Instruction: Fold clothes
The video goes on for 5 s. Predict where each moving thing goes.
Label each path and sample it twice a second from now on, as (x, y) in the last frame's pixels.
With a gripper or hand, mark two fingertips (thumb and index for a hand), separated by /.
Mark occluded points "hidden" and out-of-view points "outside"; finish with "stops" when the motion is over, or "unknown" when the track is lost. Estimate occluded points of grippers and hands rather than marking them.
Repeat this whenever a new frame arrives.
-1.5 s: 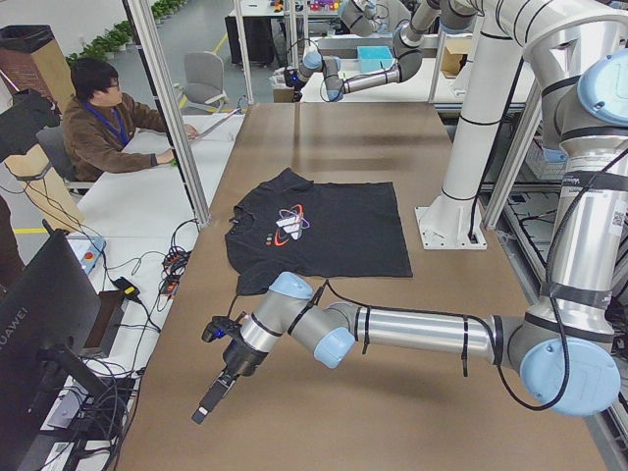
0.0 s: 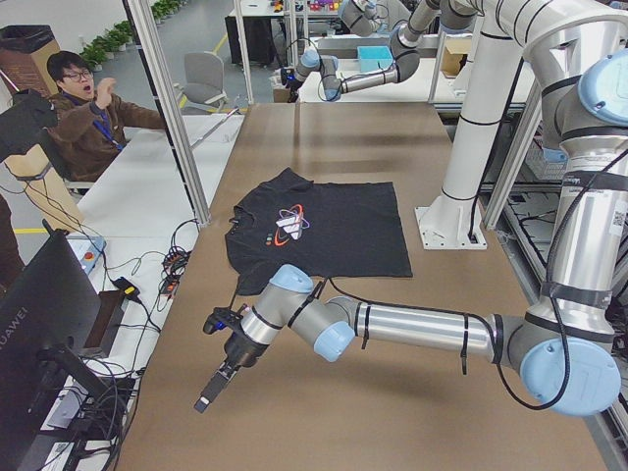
left gripper: (197, 410)/(201, 410) (211, 381)/(214, 380) (224, 351)/(228, 350) (237, 322)/(241, 320) (241, 309)/(245, 306) (245, 297)/(248, 294) (248, 286)/(251, 282) stops
right gripper: (289, 102)/(292, 102) (288, 111)/(291, 110) (287, 119)/(290, 119) (286, 128)/(289, 127) (287, 139)/(290, 138) (288, 150)/(291, 149) (289, 161)/(292, 160) (290, 166)/(293, 165) stops
human hand on the left: (101, 85)/(114, 79) (94, 78)/(105, 73) (86, 71)/(97, 68) (79, 63)/(88, 63) outside outside outside outside outside outside outside

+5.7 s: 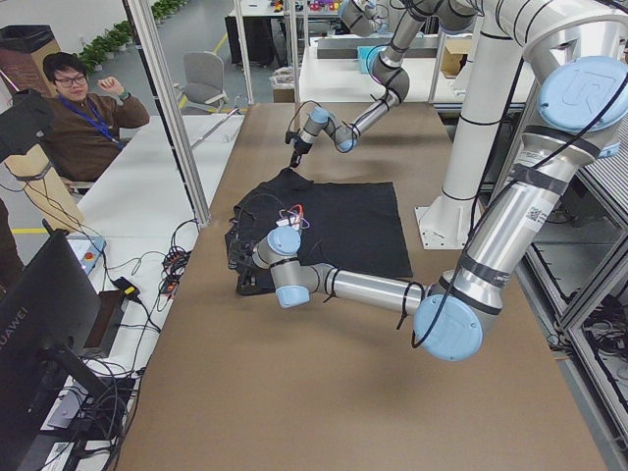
left gripper: (248, 286)/(251, 282) (248, 286)/(251, 282) (248, 287)/(251, 283) (249, 289)/(252, 285) (251, 293)/(254, 288) (253, 297)/(256, 292) (254, 299)/(257, 295) (255, 300)/(257, 297) (256, 298)/(258, 296) (260, 277)/(262, 275) (264, 257)/(266, 255)
right gripper: (290, 169)/(292, 169) (283, 173)/(285, 173) (276, 178)/(278, 178) (274, 186)/(277, 186) (273, 182)/(276, 182) (272, 178)/(275, 178) stops

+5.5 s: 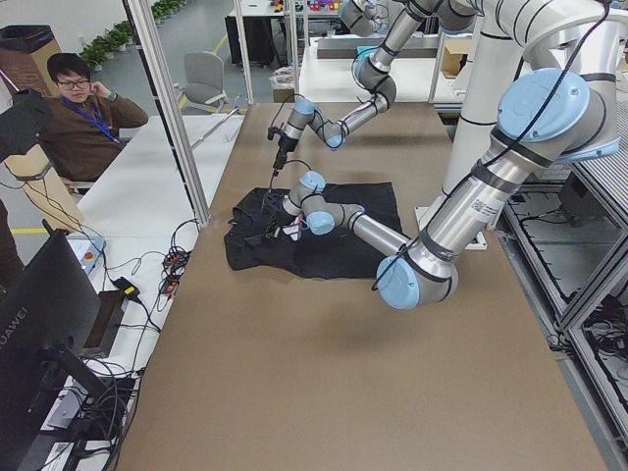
left gripper: (268, 237)/(270, 235) (270, 236)/(272, 233) (271, 234)/(273, 231) (264, 229)/(267, 226) (277, 231)/(280, 228) (300, 237)/(303, 233) (325, 247)/(327, 244) (348, 257)/(351, 253) (361, 260)/(364, 256) (368, 261)/(371, 257) (367, 261)/(370, 257)
right gripper: (273, 176)/(276, 176) (274, 175)/(277, 175) (276, 174)/(279, 174) (277, 172)/(280, 172) (288, 167)/(291, 167) (302, 162)/(305, 161) (324, 162)/(327, 161) (346, 163)/(349, 162) (368, 176)/(371, 175) (382, 183)/(385, 181) (385, 181)/(388, 179)
human hand on the right: (95, 93)/(90, 85) (95, 93)/(90, 86) (95, 93)/(90, 86) (97, 92)/(92, 85) (97, 92)/(92, 84) (98, 92)/(93, 85) (147, 114)/(149, 108) (190, 134)/(198, 130) (189, 135)/(196, 131) (189, 134)/(196, 131) (191, 130)/(199, 127)

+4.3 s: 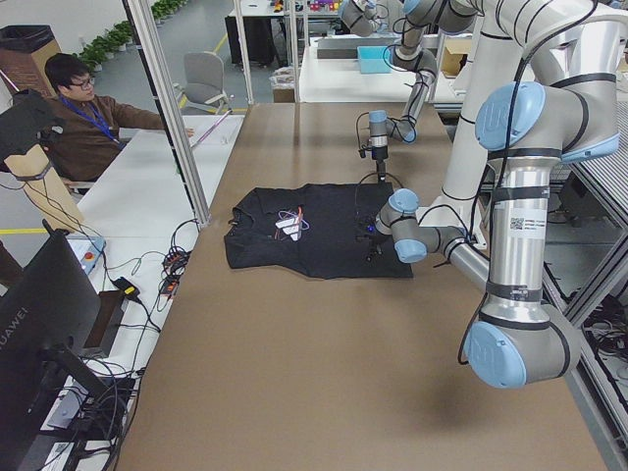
left gripper: (368, 261)/(371, 257) (367, 261)/(370, 257) (367, 260)/(370, 256) (366, 260)/(369, 256) (366, 260)/(369, 256) (365, 260)/(368, 256) (364, 260)/(367, 256) (363, 260)/(366, 256) (363, 259)/(366, 255) (369, 264)/(372, 259) (384, 273)/(386, 269)
human hand on the right: (188, 135)/(194, 132) (190, 132)/(197, 129) (192, 128)/(200, 125) (193, 125)/(203, 122) (192, 127)/(202, 125) stops

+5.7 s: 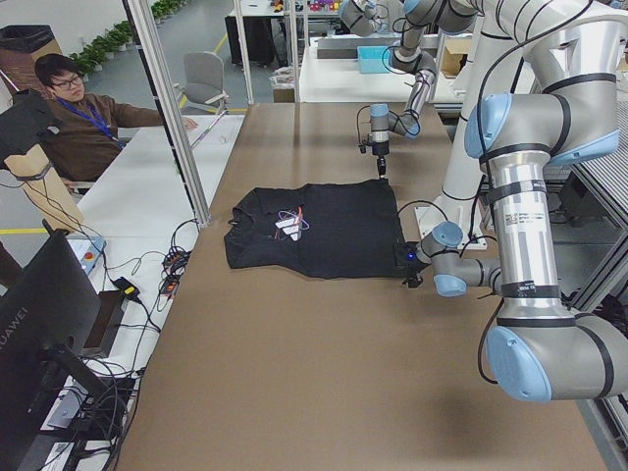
black printed T-shirt: (317, 230) (317, 230) (317, 230) (317, 230) (318, 229) (319, 227) (324, 221) (336, 220) (348, 219) (351, 218) (345, 219)
left gripper: (405, 287)/(406, 283) (406, 285)/(407, 281) (407, 283)/(408, 280) (408, 281)/(409, 279) (410, 275)/(411, 273) (410, 263)/(411, 261) (407, 240)/(408, 238) (404, 233)/(405, 231) (401, 226)/(402, 224) (393, 226)/(394, 224) (379, 235)/(380, 233)
right gripper: (382, 179)/(384, 179) (382, 179)/(384, 179) (382, 179)/(384, 179) (382, 179)/(384, 179) (382, 178)/(384, 178) (381, 171)/(383, 171) (380, 153)/(382, 153) (380, 146)/(382, 146) (380, 139)/(382, 139) (372, 139)/(374, 139) (356, 147)/(358, 147)

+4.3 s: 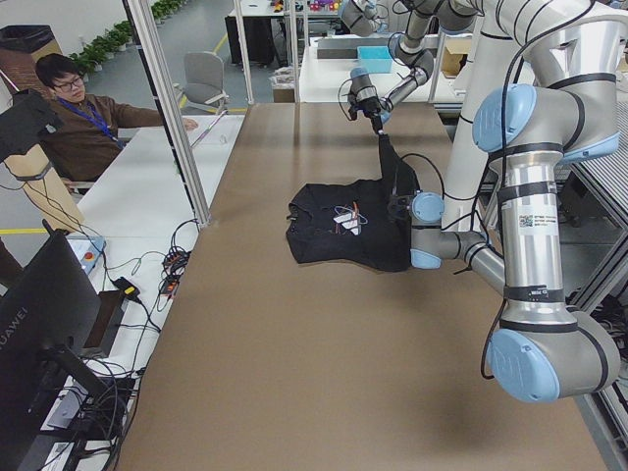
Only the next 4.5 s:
black printed T-shirt: (354, 218) (348, 218) (341, 219) (338, 219) (337, 217) (336, 217) (335, 217) (333, 216) stops
left gripper: (399, 222)/(400, 220) (385, 231)/(386, 229) (372, 241)/(373, 239) (362, 251)/(363, 249) (349, 251)/(350, 249) (341, 243)/(342, 241) (334, 235)/(335, 233) (330, 235)/(331, 233) (327, 236)/(328, 234) (322, 238)/(323, 236)
right gripper: (380, 135)/(382, 135) (363, 144)/(365, 144) (347, 152)/(349, 152) (331, 160)/(333, 160) (323, 152)/(325, 152) (319, 153)/(321, 153) (315, 154)/(317, 154) (311, 152)/(313, 152) (306, 148)/(308, 148) (302, 149)/(304, 149)

